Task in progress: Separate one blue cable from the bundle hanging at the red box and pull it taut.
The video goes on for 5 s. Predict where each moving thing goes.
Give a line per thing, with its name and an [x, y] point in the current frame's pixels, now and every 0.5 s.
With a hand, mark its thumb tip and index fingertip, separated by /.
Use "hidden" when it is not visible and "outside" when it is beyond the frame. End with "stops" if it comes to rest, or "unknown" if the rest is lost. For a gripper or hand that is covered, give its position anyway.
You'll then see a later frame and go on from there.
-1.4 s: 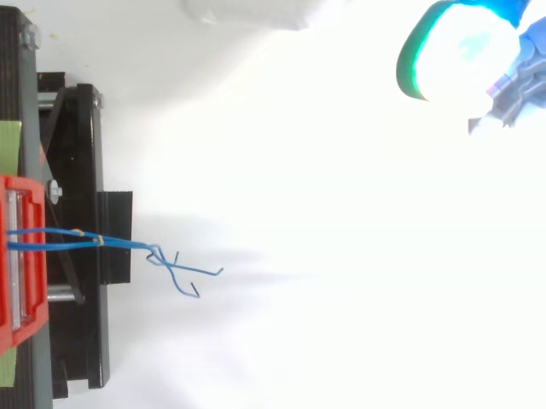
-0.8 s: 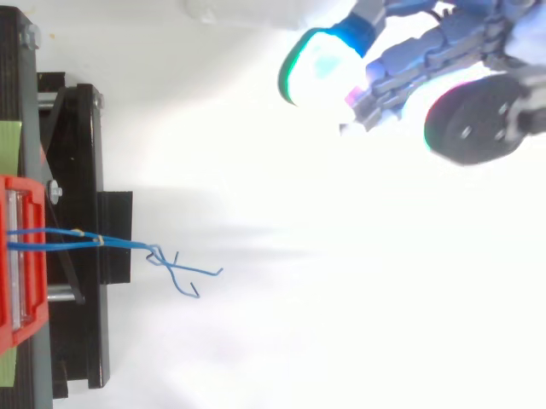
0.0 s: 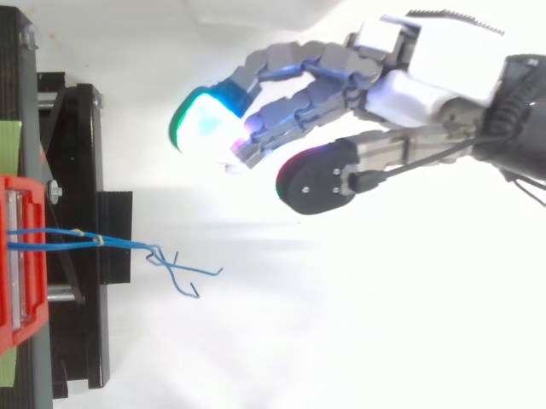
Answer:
blue cable: [115, 240] [115, 240] [115, 240] [115, 240] [115, 241] [115, 242] [115, 243] [115, 243] [122, 241] [132, 235] [143, 230]
blue cable: [114, 244] [114, 244] [114, 244] [114, 244] [114, 244] [114, 246] [114, 246] [114, 247] [121, 244] [133, 238] [145, 233]
blue cable: [102, 245] [102, 245] [102, 245] [102, 245] [102, 246] [102, 246] [102, 246] [102, 247] [109, 245] [120, 240] [131, 234]
robot hand with glowing fingertips: [277, 189]/[201, 154] [238, 216]/[168, 183] [199, 244]/[135, 211] [172, 264]/[113, 234] [165, 279]/[105, 249] [162, 304]/[103, 272] [157, 311]/[98, 279] [150, 315]/[91, 282] [148, 308]/[93, 278] [149, 291]/[102, 268] [151, 274]/[112, 257]

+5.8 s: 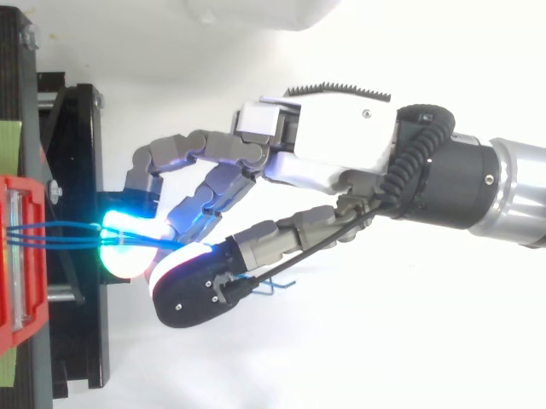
robot hand with glowing fingertips: [155, 299]/[125, 272] [154, 297]/[135, 276] [148, 282]/[138, 277] [146, 280]/[140, 277] [145, 275]/[140, 277] [145, 271]/[139, 277] [145, 273]/[137, 278] [152, 288]/[140, 272] [160, 302]/[143, 266] [145, 265]/[143, 266] [145, 276]/[144, 271]

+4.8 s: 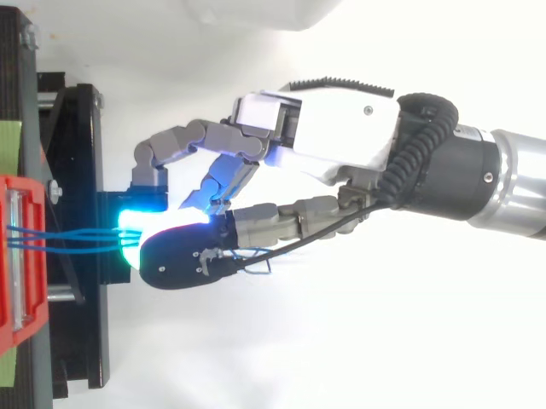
blue cable: [147, 233] [149, 250] [142, 267] [148, 265] [152, 267] [160, 271] [158, 269] [160, 273] [165, 267] [168, 262] [168, 260]
blue cable: [148, 236] [148, 253] [143, 268] [148, 268] [152, 269] [159, 270] [157, 268] [162, 272] [167, 265] [171, 259] [169, 257]
blue cable: [136, 245] [137, 259] [136, 276] [139, 275] [141, 276] [144, 279] [143, 279] [148, 281] [159, 280] [165, 278] [164, 278]
robot hand with glowing fingertips: [142, 267]/[144, 268] [148, 289]/[144, 276] [168, 313]/[148, 272] [159, 299]/[144, 268] [155, 293]/[142, 268] [153, 298]/[138, 273] [146, 283]/[138, 267] [163, 322]/[144, 278] [154, 307]/[139, 273] [149, 299]/[137, 268] [147, 295]/[138, 267]

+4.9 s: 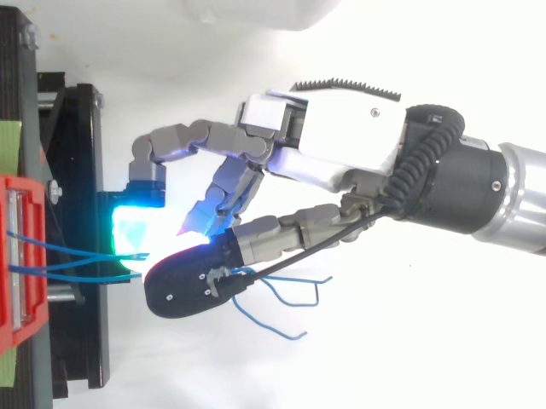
blue cable: [168, 258] [166, 266] [166, 275] [166, 280] [165, 278] [165, 277] [167, 276] [166, 274] [166, 268] [169, 262] [177, 252]
blue cable: [171, 256] [165, 262] [168, 271] [170, 275] [168, 272] [167, 271] [174, 272] [167, 270] [167, 264] [171, 258] [181, 248]
blue cable: [165, 276] [164, 285] [166, 291] [164, 294] [157, 292] [153, 291] [154, 289] [157, 289] [159, 290] [161, 285] [165, 276]
robot hand with glowing fingertips: [148, 295]/[137, 265] [147, 294]/[138, 273] [152, 309]/[141, 280] [154, 311]/[143, 283] [151, 293]/[144, 283] [151, 280]/[144, 282] [151, 311]/[142, 284] [144, 304]/[136, 281] [139, 282]/[136, 276] [143, 292]/[138, 278] [150, 322]/[142, 287]

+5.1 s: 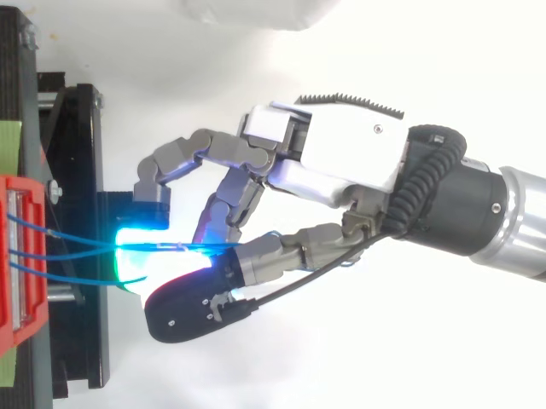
blue cable: [179, 249] [179, 249] [177, 248] [172, 251] [173, 246] [177, 243] [177, 242] [177, 237] [177, 240] [177, 254] [178, 261]
blue cable: [183, 245] [183, 245] [177, 245] [168, 246] [167, 243] [171, 239] [172, 237] [172, 232] [174, 235] [174, 248] [175, 255]
blue cable: [165, 274] [165, 273] [165, 279] [160, 274] [163, 271] [166, 266] [166, 264] [166, 256] [168, 258] [170, 266] [174, 274]
robot hand with glowing fingertips: [148, 319]/[142, 288] [154, 329]/[143, 290] [143, 300]/[143, 290] [148, 273]/[150, 285] [153, 275]/[160, 274] [164, 287]/[165, 277] [166, 279]/[169, 271] [165, 268]/[169, 258] [166, 280]/[169, 258] [170, 295]/[171, 263] [180, 313]/[172, 266]

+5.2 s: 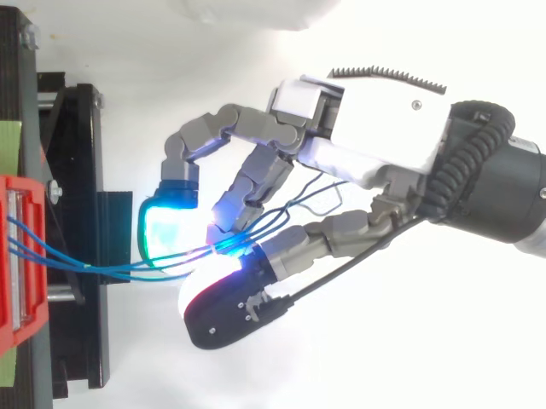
blue cable: [179, 262] [177, 250] [178, 250] [181, 253] [180, 259] [180, 265] [179, 271] stops
blue cable: [175, 256] [171, 245] [171, 245] [172, 245] [173, 248] stops
blue cable: [176, 278] [170, 268] [170, 268] [172, 268] [172, 271] [173, 274] [174, 279] [176, 289] [175, 286] [174, 280] [173, 276]
robot hand with glowing fingertips: [185, 321]/[171, 267] [174, 307]/[171, 266] [170, 299]/[172, 266] [175, 310]/[173, 267] [174, 309]/[174, 267] [174, 308]/[175, 267] [174, 309]/[177, 268] [180, 319]/[177, 269] stops

